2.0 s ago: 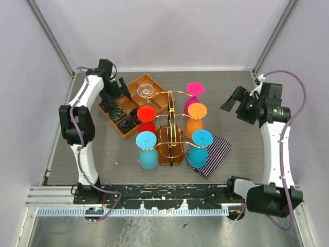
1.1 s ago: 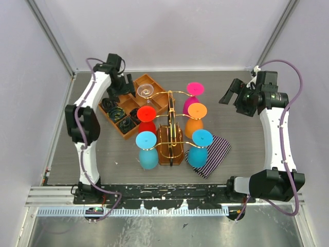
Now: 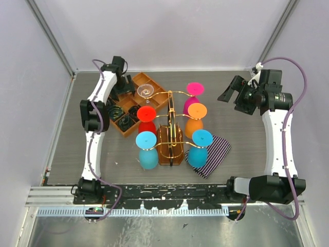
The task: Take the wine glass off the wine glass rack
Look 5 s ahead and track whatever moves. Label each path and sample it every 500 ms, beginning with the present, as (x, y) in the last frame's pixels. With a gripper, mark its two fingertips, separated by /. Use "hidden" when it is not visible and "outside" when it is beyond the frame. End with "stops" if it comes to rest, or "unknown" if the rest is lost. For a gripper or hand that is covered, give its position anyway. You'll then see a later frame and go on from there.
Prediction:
wooden compartment tray: (134, 103) (115, 101) (94, 102) (94, 102) (93, 102) (87, 102) (83, 101) stops
striped cloth: (208, 155) (208, 155) (208, 155) (208, 155) (208, 155) (208, 155) (208, 155) (215, 147) (224, 137) (226, 136) (244, 133)
robot's left gripper: (118, 100)/(132, 96) (99, 104)/(112, 96) (77, 109)/(89, 101) (85, 94)/(98, 86) (94, 108)/(107, 101) (89, 108)/(101, 100) (86, 101)/(97, 92) (93, 104)/(104, 94) (110, 106)/(122, 97) stops
robot's right gripper: (219, 99)/(235, 107) (218, 101)/(233, 110) (217, 102)/(232, 111) (215, 104)/(230, 112) (215, 104)/(230, 112) (224, 114)/(240, 124) (204, 140)/(219, 151) (203, 147)/(218, 157) (227, 109)/(242, 119) (205, 132)/(218, 143) (232, 130)/(246, 141)

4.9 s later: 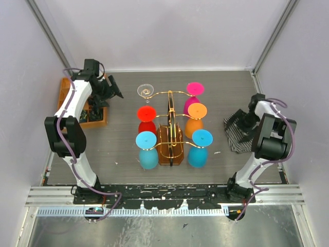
striped cloth: (242, 133) (258, 132) stops
pink wine glass: (193, 100) (193, 100) (193, 100) (193, 100) (193, 100) (194, 100) (194, 100) (191, 96) (192, 71) (187, 54) (157, 48)
robot's left gripper: (109, 105)/(122, 97) (108, 108)/(121, 99) (106, 104)/(119, 96) (108, 93)/(120, 84) (108, 92)/(120, 82) (108, 93)/(120, 83) (108, 93)/(120, 83) (108, 94)/(121, 84) (107, 81)/(120, 71) (121, 68)/(133, 58) (134, 62)/(141, 52)
robot's right gripper: (226, 130)/(239, 142) (245, 101)/(262, 111) (228, 54)/(232, 57) (201, 82)/(205, 88) (197, 89)/(199, 91) (199, 88)/(199, 88) (198, 90)/(198, 90) (190, 89)/(190, 89) (191, 62)/(191, 62) (173, 72)/(174, 72) (150, 73)/(150, 73)

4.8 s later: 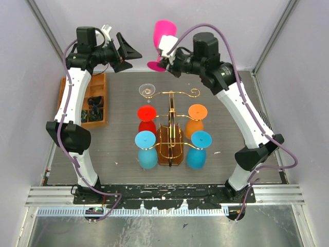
pink wine glass: (162, 42) (145, 61) (142, 62) (138, 65) (127, 60) (120, 62) (121, 74) (118, 73) stops
robot's left gripper: (132, 66)/(141, 56) (135, 58)/(139, 47) (137, 60)/(140, 48) (138, 64)/(142, 52) (134, 62)/(139, 52) (108, 46)/(115, 36) (113, 70)/(127, 66) (105, 62)/(118, 59) (106, 67)/(121, 64) (102, 65)/(118, 60) (100, 64)/(116, 58)
robot's right gripper: (157, 64)/(157, 64) (144, 82)/(144, 82) (141, 85)/(141, 84) (137, 87)/(137, 87) (136, 95)/(139, 73) (144, 88)/(154, 66) (157, 85)/(173, 68) (171, 80)/(187, 67) (170, 81)/(187, 69) (171, 69)/(185, 65) (165, 85)/(174, 85)

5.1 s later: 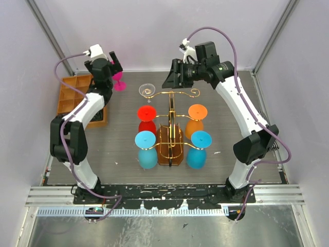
clear wine glass: (148, 99) (148, 99) (148, 99) (147, 100) (147, 101) (154, 94) (158, 71) (151, 67) (147, 69) (142, 74) (139, 75)
robot's left gripper: (99, 66)/(115, 60) (99, 71)/(115, 65) (100, 79)/(116, 72) (101, 81)/(117, 74) (101, 83)/(117, 76) (101, 82)/(117, 75) (104, 65)/(120, 58) (116, 62)/(129, 52) (125, 61)/(129, 46) (133, 59)/(133, 43) (137, 66)/(139, 50)
robot's right gripper: (163, 87)/(171, 87) (156, 89)/(162, 90) (149, 88)/(154, 88) (150, 89)/(150, 89) (148, 90)/(148, 90) (162, 87)/(162, 87) (165, 66)/(165, 66) (153, 72)/(153, 71) (152, 82)/(152, 82) (145, 88)/(146, 87) (145, 87)/(145, 87)

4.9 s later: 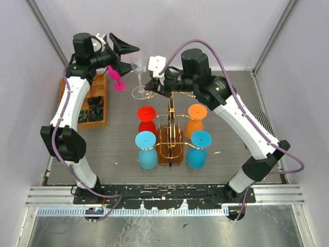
clear wine glass: (139, 75) (139, 75) (137, 76) (120, 75) (109, 82) (115, 98) (113, 88) (116, 90) (115, 89) (116, 92) (117, 96)
robot's left gripper: (136, 66)/(138, 49) (138, 66)/(140, 53) (139, 67)/(141, 57) (114, 63)/(114, 53) (99, 67)/(104, 60) (105, 84)/(113, 81) (99, 73)/(110, 70) (107, 80)/(117, 78) (106, 78)/(115, 76) (104, 81)/(116, 78) (102, 85)/(115, 81)
robot's right gripper: (145, 87)/(145, 87) (144, 87)/(144, 87) (144, 89)/(145, 87) (146, 91)/(152, 71) (149, 94)/(157, 75) (152, 98)/(160, 80) (154, 98)/(162, 81) (156, 103)/(164, 87) (158, 104)/(167, 87) (159, 104)/(168, 87) (160, 103)/(170, 86)

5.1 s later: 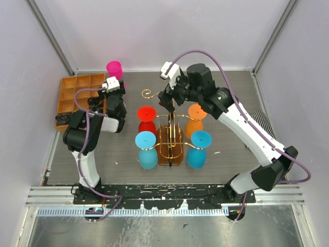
red wine glass: (147, 122) (147, 122) (147, 122) (147, 122) (144, 119) (147, 114) (157, 103) (166, 92) (164, 92) (160, 93) (164, 94)
gold wire rack with wooden base: (171, 132) (171, 132) (171, 132) (171, 132) (171, 132) (171, 130) (173, 125) (175, 120) stops
light blue wine glass: (147, 150) (147, 150) (147, 150) (147, 150) (147, 150) (145, 145) (143, 129) (143, 113) (141, 114) stops
blue wine glass: (198, 150) (198, 150) (198, 150) (198, 150) (198, 150) (196, 150) (185, 150) (174, 146) stops
robot's left gripper: (100, 85)/(114, 80) (91, 83)/(108, 75) (91, 88)/(108, 81) (85, 88)/(103, 81) (83, 87)/(102, 80) (84, 90)/(103, 83) (84, 89)/(103, 82) (84, 89)/(103, 82) (86, 88)/(105, 81) (86, 88)/(105, 82) (88, 85)/(108, 79)
robot's right gripper: (160, 102)/(170, 86) (157, 99)/(168, 90) (151, 112)/(159, 106) (148, 112)/(155, 107) (148, 110)/(149, 110) (150, 107)/(150, 107) (164, 92)/(164, 92) (170, 83)/(170, 83) (167, 86)/(167, 86) (163, 83)/(163, 83) (166, 90)/(166, 90)

